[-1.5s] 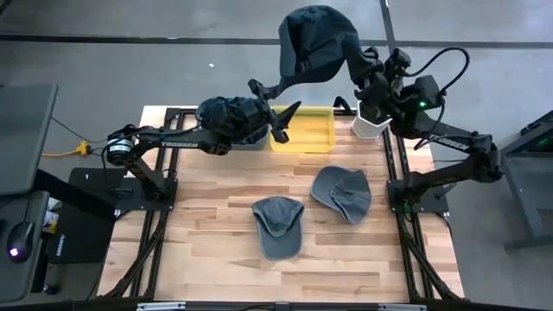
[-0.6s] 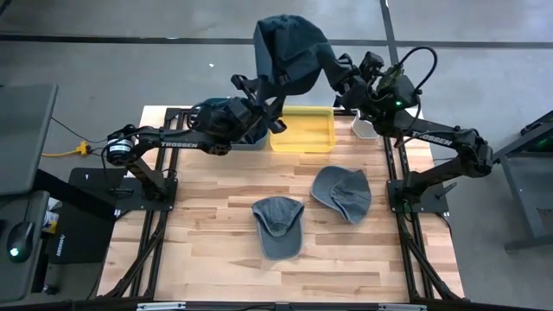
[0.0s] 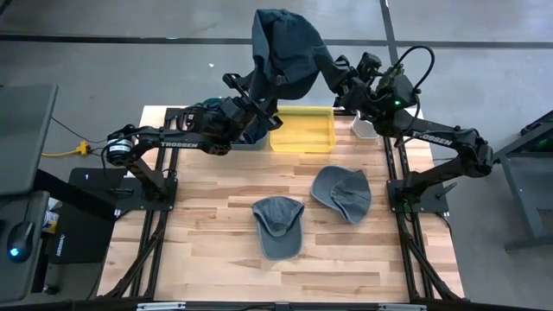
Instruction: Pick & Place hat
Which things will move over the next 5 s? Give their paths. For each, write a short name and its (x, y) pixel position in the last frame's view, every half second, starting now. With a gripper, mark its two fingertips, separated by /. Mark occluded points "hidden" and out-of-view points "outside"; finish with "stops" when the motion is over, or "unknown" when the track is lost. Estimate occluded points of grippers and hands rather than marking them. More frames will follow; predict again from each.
dark teal cap: (286, 54) (287, 54) (287, 54) (288, 54) (288, 54) (289, 55) (291, 55) (288, 53) (284, 52) (268, 54) (245, 60)
robot's left gripper: (264, 66)/(278, 81) (263, 66)/(278, 82) (261, 66)/(275, 80) (267, 70)/(270, 72) (269, 70)/(269, 70) (269, 69)/(269, 69) (268, 68)/(268, 68) (265, 66)/(265, 66) (262, 56)/(262, 56) (252, 52)/(252, 52) (236, 56)/(236, 56)
robot's right gripper: (316, 60)/(316, 60) (315, 61)/(315, 60) (314, 61)/(314, 60) (313, 62)/(313, 62) (312, 67)/(311, 65) (312, 70)/(311, 66) (318, 77)/(315, 70) (330, 82)/(327, 72) (336, 101)/(335, 92) (336, 114)/(336, 105) (336, 112)/(337, 103)

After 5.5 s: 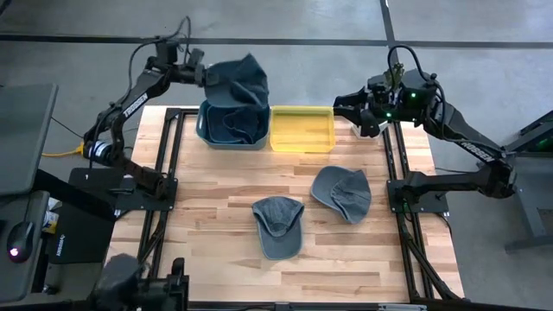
dark teal cap: (238, 83) (233, 107) (233, 113) (233, 117) stops
robot's left gripper: (230, 79)/(230, 79) (230, 98)/(230, 98) (229, 104)/(229, 104) (231, 107)/(231, 107) (228, 108)/(228, 108) (224, 104)/(232, 110) (221, 85)/(229, 92) (237, 103)/(238, 103) (239, 108)/(239, 108) (233, 115)/(233, 115) (237, 121)/(237, 121)

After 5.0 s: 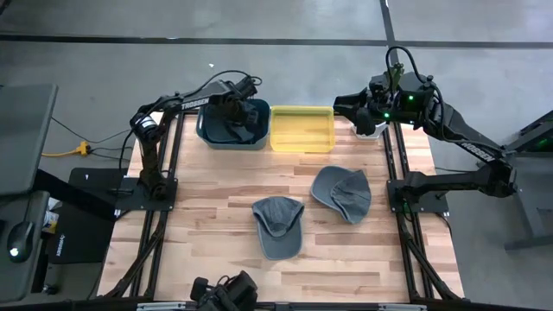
robot's left gripper: (237, 121)/(237, 121) (237, 116)/(237, 116) (238, 110)/(238, 110) (247, 124)/(247, 124) (251, 164)/(251, 164) (241, 186)/(248, 188) (244, 202)/(260, 205) (246, 195)/(261, 197) (248, 212)/(262, 214) (256, 214)/(270, 215) (255, 218)/(269, 219)
robot's right gripper: (334, 108)/(337, 100) (334, 108)/(337, 100) (333, 108)/(337, 101) (333, 114)/(335, 105) (335, 130)/(334, 120) (337, 137)/(335, 127) (339, 143)/(337, 134) stops

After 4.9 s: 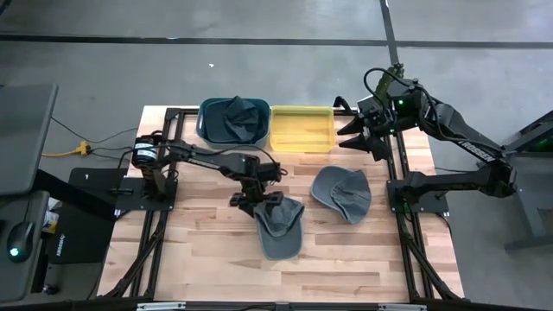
gray cap: (279, 226) (280, 227) (282, 228) (282, 225) (281, 212) (288, 193) (292, 177) (294, 170) stops
robot's left gripper: (255, 217)/(269, 218) (259, 217)/(268, 217) (264, 218)/(264, 218) (266, 214)/(266, 214) (269, 202)/(269, 202) (276, 186)/(276, 186) (281, 163)/(281, 163) (282, 159)/(282, 159) (284, 158)/(284, 158) stops
robot's right gripper: (339, 145)/(337, 135) (340, 146)/(337, 135) (340, 146)/(337, 135) (340, 146)/(338, 136) (340, 147)/(338, 136) (339, 147)/(335, 136) (324, 153)/(320, 141) (308, 157)/(306, 145) (298, 173)/(296, 161) (293, 165)/(293, 156) (295, 158)/(295, 158)

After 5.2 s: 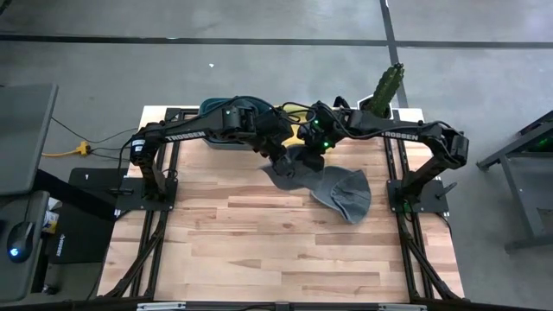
gray cap: (294, 168) (304, 162) (306, 140) (308, 122) (312, 103) (312, 99) (311, 99) (310, 98) (309, 96) stops
robot's left gripper: (287, 156)/(287, 156) (276, 139)/(282, 149) (249, 104)/(256, 114) (252, 104)/(259, 112) (264, 93)/(269, 97) (283, 87)/(283, 88) (286, 86)/(286, 88) (291, 95)/(290, 98) (296, 95)/(295, 99) (298, 94)/(297, 96) (298, 92)/(298, 92)
robot's right gripper: (296, 159)/(296, 159) (299, 158)/(299, 158) (304, 135)/(304, 135) (310, 114)/(310, 114) (318, 94)/(318, 94) (319, 87)/(319, 87) (317, 87)/(317, 87) stops

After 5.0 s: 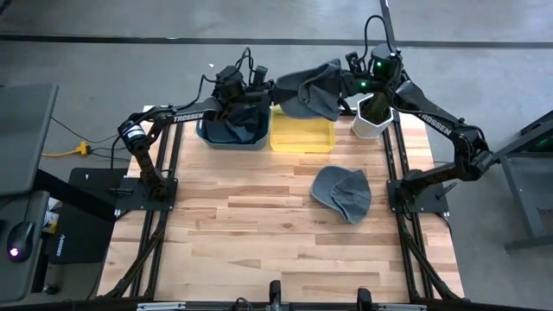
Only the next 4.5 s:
gray cap: (308, 92) (310, 89) (309, 85) (305, 89) (300, 102) (301, 108) (306, 113) (305, 116) (305, 120) (304, 123)
robot's left gripper: (298, 92)/(298, 92) (298, 91)/(298, 91) (296, 88)/(296, 88) (290, 93)/(290, 93) (286, 105)/(286, 105) (294, 115)/(294, 115) (300, 116)/(300, 116) (298, 119)/(299, 119) (298, 114)/(304, 111) (287, 103)/(295, 103)
robot's right gripper: (315, 84)/(315, 84) (317, 83)/(317, 82) (331, 77)/(330, 75) (349, 70)/(348, 67) (359, 74)/(359, 72) (358, 81)/(358, 81) (358, 84)/(358, 84) stops

